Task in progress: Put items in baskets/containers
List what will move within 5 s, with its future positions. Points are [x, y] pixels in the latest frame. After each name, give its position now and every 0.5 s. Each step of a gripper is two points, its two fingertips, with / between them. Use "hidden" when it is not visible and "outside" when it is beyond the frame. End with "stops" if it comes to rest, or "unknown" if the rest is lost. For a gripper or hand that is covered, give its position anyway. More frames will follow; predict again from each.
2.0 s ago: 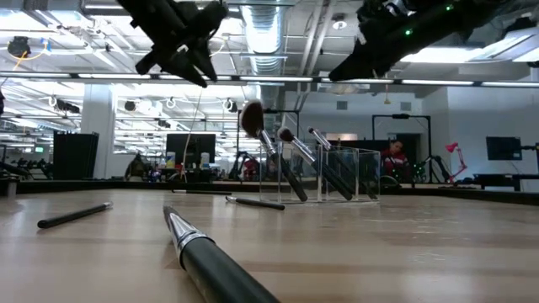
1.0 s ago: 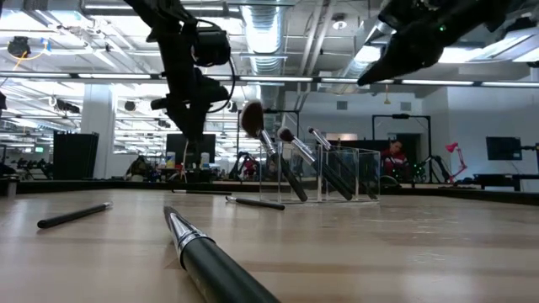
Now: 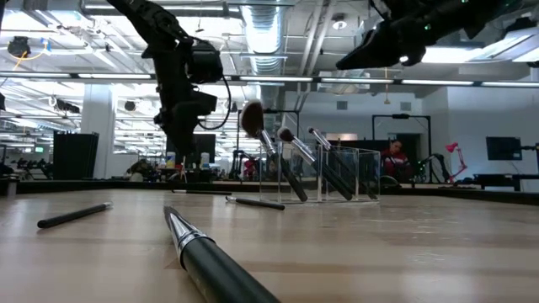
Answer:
robot's left gripper: [183, 156]/[187, 156] [177, 181]/[179, 182] [186, 184]/[187, 184] [184, 187]/[185, 187] [180, 193]/[182, 194] [189, 178]/[191, 179] [205, 165]/[209, 166] [207, 158]/[212, 159] [211, 161]/[216, 161] [208, 172]/[210, 171] [194, 187]/[195, 187]
robot's right gripper: [338, 67]/[336, 66] [331, 53]/[331, 52] [331, 53]/[331, 52] [331, 53]/[331, 52] [329, 47]/[329, 46] [329, 46]/[329, 45] [329, 45]/[329, 44] [327, 31]/[327, 30] [327, 23]/[326, 23] [329, 37]/[328, 37] [329, 39]/[328, 38]

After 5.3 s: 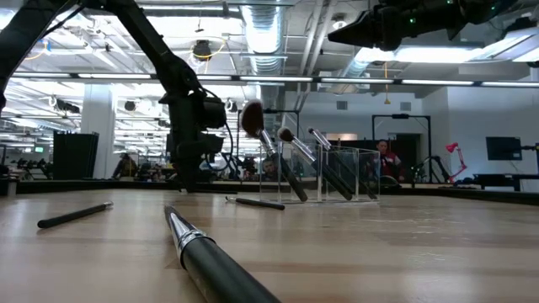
thin black makeup brush: [208, 191] [208, 191] [208, 191] [208, 191] [213, 172] [219, 149] [231, 120] [243, 93] [248, 83] [252, 78] [253, 77]
robot's left gripper: [187, 194]/[189, 194] [197, 175]/[198, 175] [193, 192]/[195, 192] [191, 196]/[192, 196] [191, 195]/[191, 195] [206, 154]/[206, 154] [217, 122]/[217, 122] [231, 94]/[231, 93] [237, 83]/[237, 82] [239, 78]/[239, 77] [240, 73]/[240, 72]
robot's right gripper: [329, 37]/[328, 36] [329, 37]/[328, 36] [329, 37]/[328, 36] [329, 38]/[328, 37] [329, 38]/[328, 37] [327, 40]/[326, 40] [283, 77]/[283, 70] [255, 80]/[253, 68] [250, 85]/[248, 74] [248, 85]/[246, 75] [247, 82]/[246, 78]

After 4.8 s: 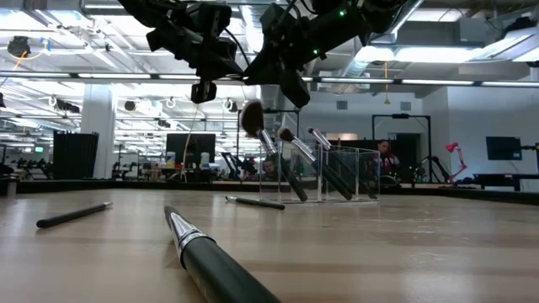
thin black makeup brush: [253, 77] [253, 76] [270, 74] [304, 40] [322, 42] [327, 72] [332, 102] [329, 118] [325, 129] [334, 155] [336, 163]
robot's left gripper: [240, 75]/[240, 74] [241, 71]/[241, 71] [242, 67]/[242, 63] [258, 18]/[257, 14] [277, 30]/[277, 26] [285, 14]/[285, 9] [276, 11]/[276, 5] [260, 8]/[259, 2] stops
robot's right gripper: [247, 83]/[245, 76] [247, 82]/[246, 82] [259, 92]/[259, 92] [288, 42]/[288, 42] [331, 20]/[331, 20] [337, 65]/[337, 66] [317, 108]/[317, 108] [306, 130]/[306, 130] stops

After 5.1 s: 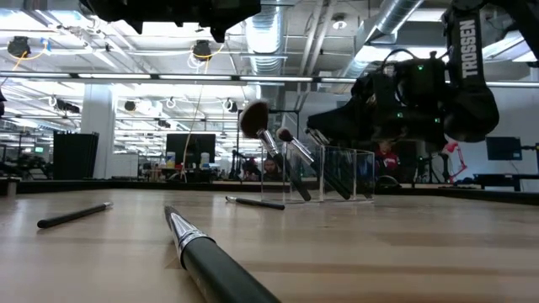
robot's left gripper: [260, 7]/[259, 2] [260, 8]/[259, 2] [260, 9]/[259, 3] [258, 32]/[259, 25] [244, 47]/[248, 41] [230, 102]/[233, 100] [221, 125]/[218, 123] [231, 137]/[224, 135] [238, 157]/[228, 155] [222, 163]/[208, 159] [219, 171]/[205, 168]
robot's right gripper: [308, 121]/[306, 125] [313, 102]/[312, 104] [329, 103]/[330, 104] [325, 55]/[326, 57] [332, 58]/[333, 60] [332, 63]/[332, 64] [332, 56]/[332, 58] [332, 57]/[332, 58] [331, 38]/[331, 41] [327, 22]/[327, 26] [325, 20]/[325, 24]

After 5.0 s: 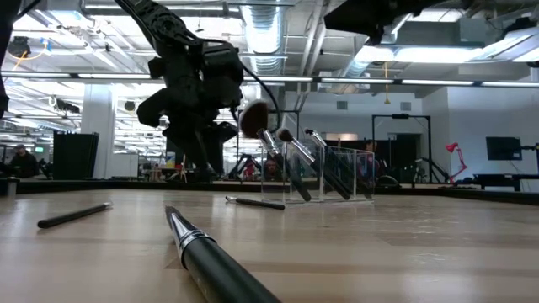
slim black brush with silver ferrule: [255, 203] [255, 203] [255, 203] [255, 203] [255, 203] [257, 203] [258, 202] [248, 191] [227, 167] [219, 100] [218, 77]
large fluffy powder brush: [275, 152] [275, 152] [275, 152] [275, 152] [275, 152] [276, 153] [280, 154] [285, 154] stops
robot's left gripper: [219, 171]/[205, 168] [222, 166]/[208, 164] [236, 156]/[220, 154] [246, 173]/[230, 173] [243, 196]/[227, 197] [240, 199]/[232, 200] [237, 201]/[235, 201] [228, 184]/[226, 185] [202, 161]/[201, 161] [205, 103]/[204, 103] [201, 73]/[200, 74]
robot's right gripper: [325, 20]/[325, 24] [325, 12]/[326, 17] [325, 12]/[326, 17] [325, 11]/[326, 16] [325, 11]/[326, 16] [325, 10]/[325, 15] [325, 10]/[325, 15] [325, 10]/[325, 15] [313, 17]/[314, 22] [263, 45]/[265, 48] [248, 40]/[250, 46]

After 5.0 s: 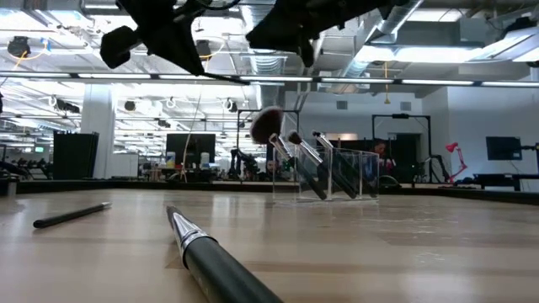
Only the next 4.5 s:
slim black brush with silver ferrule: [218, 77] [221, 58] [220, 55] [219, 63] [220, 63] [222, 64] [225, 66] [228, 72] [254, 73] [295, 71]
robot's left gripper: [201, 73]/[200, 74] [203, 51]/[202, 52] [202, 45]/[201, 47] [206, 60]/[204, 62] [204, 56]/[203, 57] [207, 53]/[206, 55] [207, 49]/[206, 51] [208, 48]/[207, 49] [209, 42]/[203, 48] [224, 6]/[218, 5]
robot's right gripper: [248, 40]/[250, 46] [216, 54]/[221, 65] [210, 50]/[218, 68] [209, 45]/[214, 62] [213, 56]/[219, 71] [207, 44]/[215, 63] [202, 60]/[209, 75] [204, 63]/[205, 66] [214, 66]/[214, 67] [270, 62]/[271, 63]

